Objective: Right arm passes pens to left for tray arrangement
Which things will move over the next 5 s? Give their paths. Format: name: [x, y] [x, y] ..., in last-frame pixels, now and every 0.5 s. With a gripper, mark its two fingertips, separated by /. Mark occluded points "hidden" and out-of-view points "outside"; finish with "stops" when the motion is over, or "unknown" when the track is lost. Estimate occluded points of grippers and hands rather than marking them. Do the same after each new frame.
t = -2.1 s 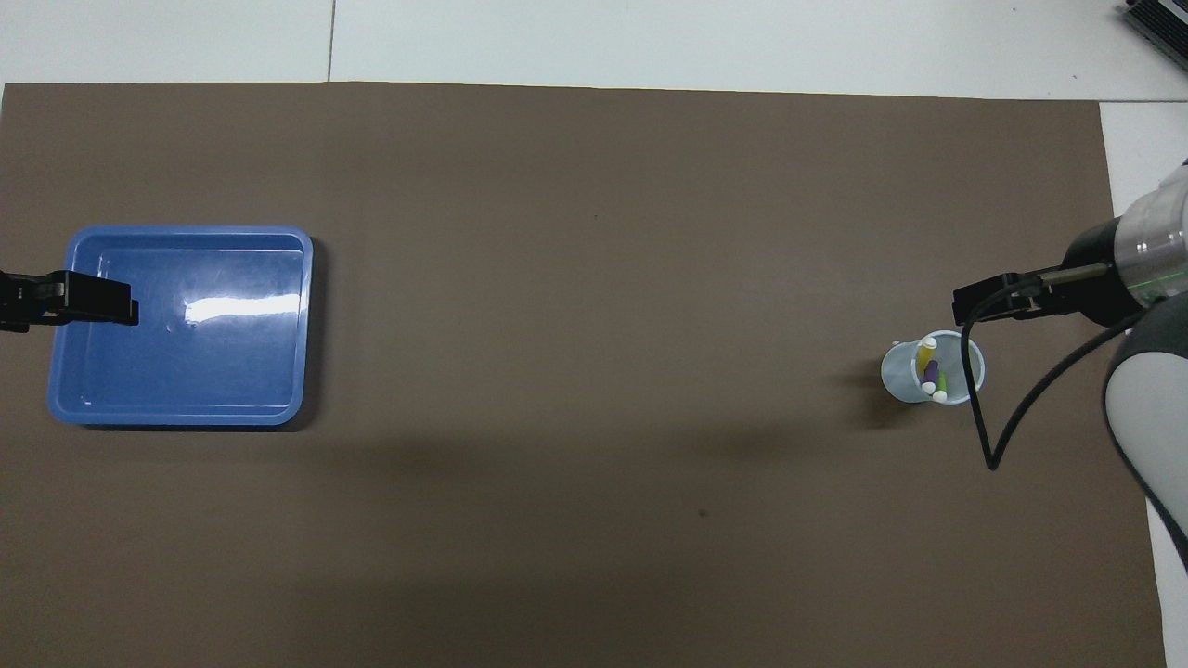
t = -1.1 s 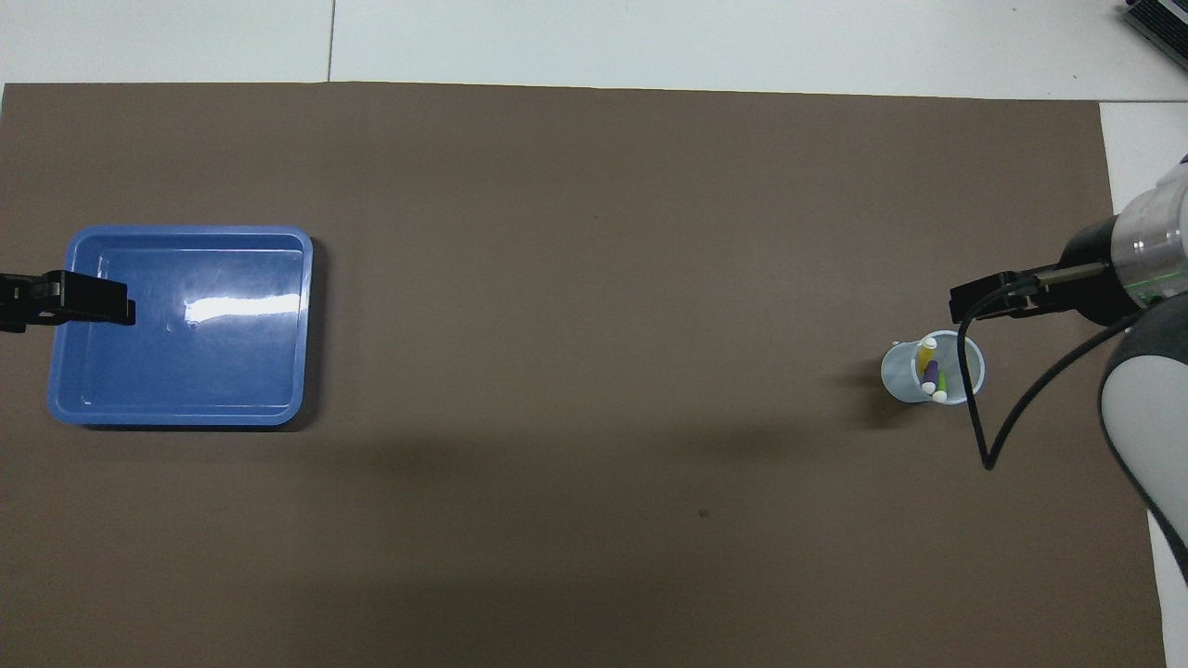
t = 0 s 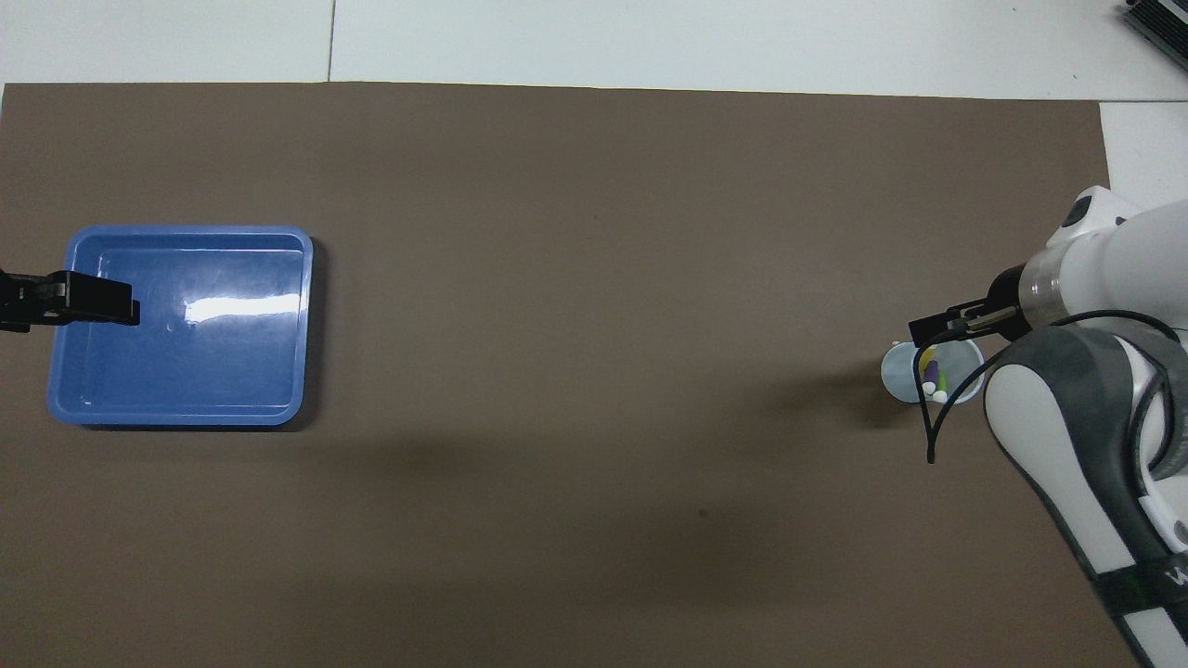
yellow pen: [923, 360] [923, 360] [923, 360] [932, 353] [948, 342] [865, 326] [728, 307] [612, 305] [565, 310] stops
robot's left gripper: [126, 312]/[21, 319] [133, 319]/[29, 325] [232, 336]/[136, 350] [290, 346]/[210, 379] [364, 317]/[302, 372] [418, 300]/[389, 377] [469, 297]/[470, 381] [517, 294]/[533, 376] [537, 296]/[558, 371] [542, 302]/[553, 336] [543, 299]/[554, 332]
robot's right gripper: [989, 313]/[918, 331] [954, 322]/[911, 333] [939, 331]/[904, 340] [929, 337]/[917, 340] [968, 302]/[954, 308] [885, 285]/[870, 288] [758, 274]/[745, 269] [647, 291]/[635, 281] [596, 298]/[586, 286] stops

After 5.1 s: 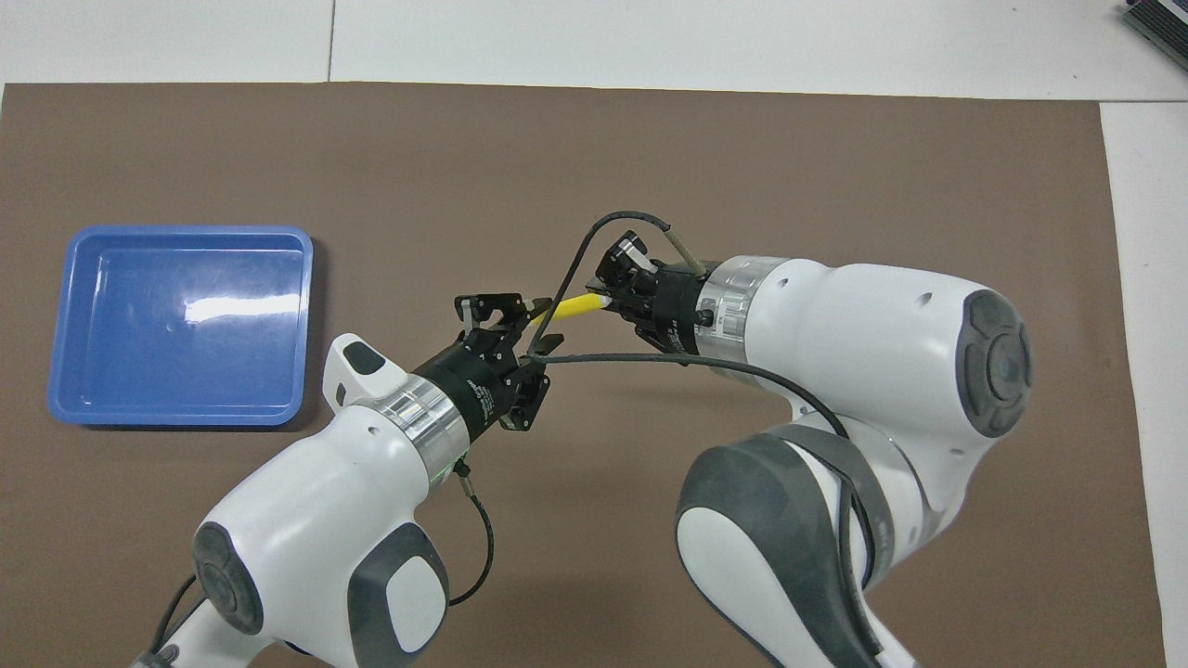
yellow pen: [566, 310] [568, 304] [568, 304] [566, 306] [546, 320] [465, 356] [338, 380] [247, 384] [204, 375] [229, 356] [248, 347]
robot's left gripper: [544, 298]/[555, 331] [550, 286]/[563, 319] [553, 287]/[559, 302] [553, 287]/[559, 302] [541, 300]/[543, 315] [461, 332]/[455, 345] [346, 359]/[334, 367] [230, 373]/[216, 375] [213, 364]/[199, 365] [241, 346]/[228, 347] [256, 338]/[244, 338]
robot's right gripper: [604, 296]/[595, 284] [606, 291]/[597, 279] [606, 293]/[597, 280] [607, 294]/[597, 280] [675, 332]/[619, 282] [853, 340]/[773, 342] [954, 336]/[883, 364] [964, 354]/[914, 370] [955, 360]/[910, 369] [950, 363]/[913, 370] [942, 365]/[919, 369]

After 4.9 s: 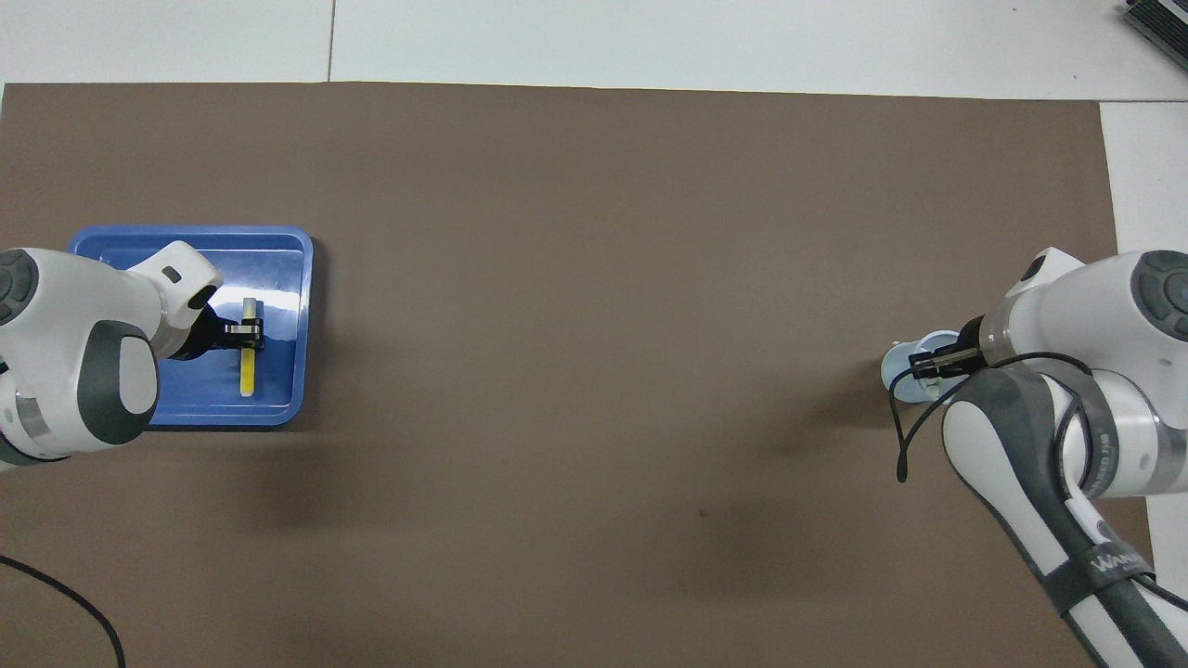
robot's left gripper: [256, 339]/[244, 340] [263, 335]/[235, 337] [272, 332]/[217, 337] [265, 307]/[203, 320] [265, 302]/[198, 323] [263, 293]/[191, 323] [252, 287]/[180, 320] [248, 285]/[176, 320] [246, 284]/[173, 319] [241, 278]/[170, 320] [259, 274]/[189, 320]
robot's right gripper: [945, 364]/[917, 369] [935, 367]/[928, 369] [952, 370]/[945, 372] [942, 367]/[912, 371] [945, 368]/[916, 372] [971, 368]/[942, 374] [944, 358]/[914, 362] [934, 369]/[903, 373] [932, 371]/[910, 373] [936, 372]/[918, 375] [960, 369]/[945, 374]

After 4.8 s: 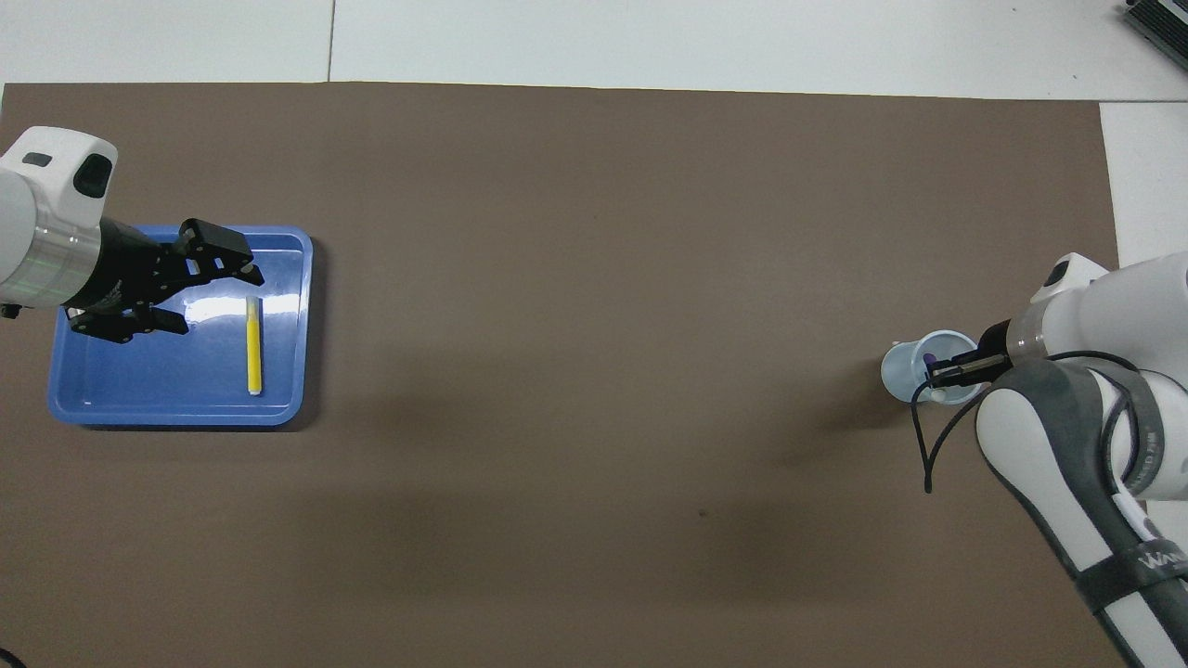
purple pen: [932, 364] [941, 360] [963, 346] [967, 331] [866, 312] [720, 286] [607, 281] [563, 301] stops
robot's left gripper: [254, 275]/[183, 321] [258, 273]/[187, 320] [260, 273]/[190, 320] [291, 272]/[224, 327] [317, 262]/[264, 334] [384, 229]/[371, 318] [440, 219]/[464, 308] [489, 253]/[514, 333] [527, 275]/[545, 352] [529, 266]/[551, 343] [556, 267]/[577, 337]
robot's right gripper: [949, 374]/[932, 378] [971, 363]/[957, 367] [994, 343]/[981, 349] [1017, 322]/[1002, 329] [897, 306]/[882, 305] [747, 287]/[735, 277] [620, 295]/[612, 281] [586, 320]/[579, 306] stops

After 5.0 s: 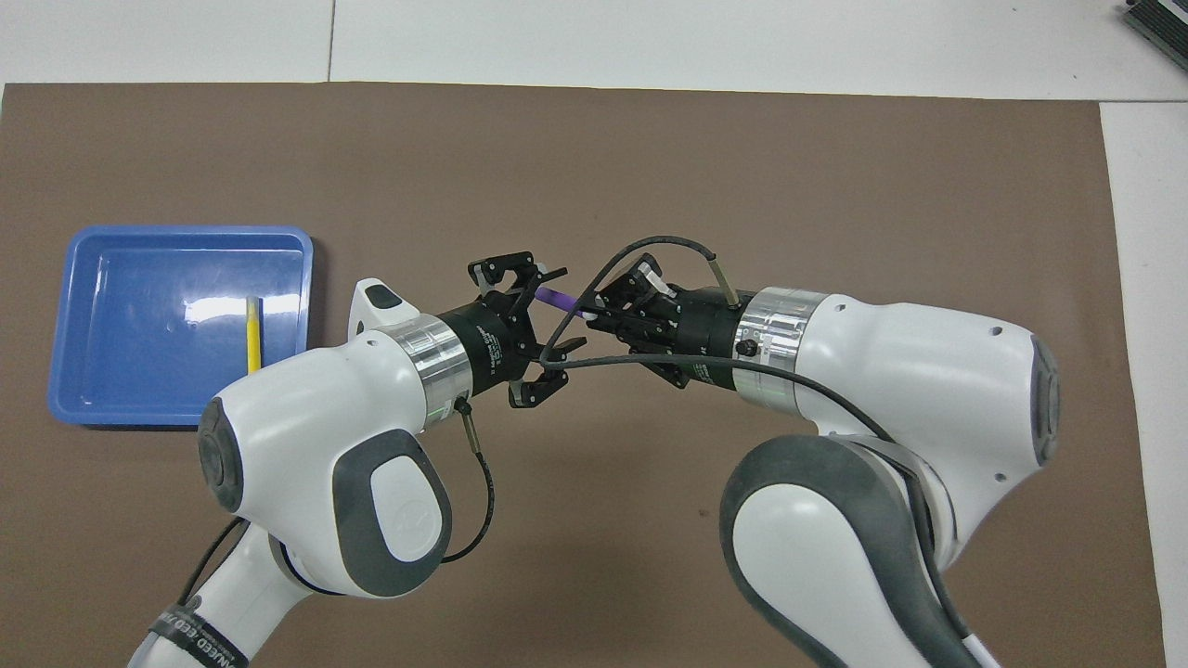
purple pen: [564, 302] [564, 302] [564, 302] [564, 304] [563, 311] [561, 315] [505, 337] [430, 364] [313, 385] [185, 380] [141, 370]
robot's left gripper: [558, 269]/[577, 334] [566, 274]/[579, 319] [567, 270]/[582, 322] [574, 280]/[586, 324] [577, 293]/[582, 310] [579, 295]/[584, 312] [575, 312]/[576, 329] [463, 362]/[455, 375] [332, 394]/[318, 401] [188, 397]/[172, 399] [135, 386]/[120, 387]
robot's right gripper: [592, 317]/[584, 303] [592, 317]/[584, 303] [592, 317]/[584, 303] [592, 317]/[584, 303] [593, 318]/[586, 304] [598, 327]/[582, 299] [652, 362]/[600, 307] [803, 374]/[730, 359] [931, 379]/[871, 397] [948, 376]/[893, 401] [960, 371]/[912, 395]

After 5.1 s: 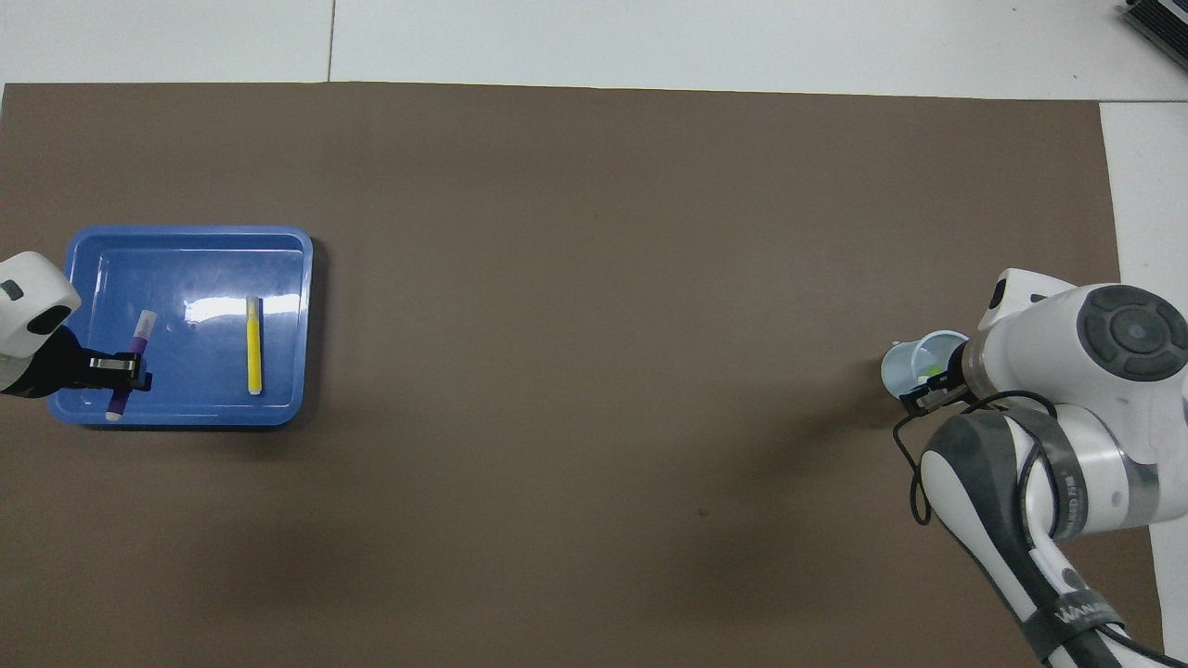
purple pen: [132, 367] [145, 353] [169, 345] [184, 342] stops
robot's left gripper: [140, 381]/[125, 381] [155, 367]/[140, 367] [177, 357]/[164, 358] [194, 354]/[181, 354] [209, 353]/[163, 354] [204, 338]/[137, 343] [227, 321]/[154, 333] [293, 300]/[221, 335] [302, 275]/[244, 334] [302, 267]/[248, 331] [300, 263]/[246, 329]
robot's right gripper: [964, 372]/[916, 395] [960, 371]/[917, 388] [951, 371]/[914, 384] [950, 372]/[920, 382] [952, 370]/[915, 382] [953, 369]/[923, 378] [952, 355]/[915, 365] [943, 350]/[907, 359] [936, 359]/[906, 366] [931, 364]/[909, 369] [945, 363]/[930, 367]

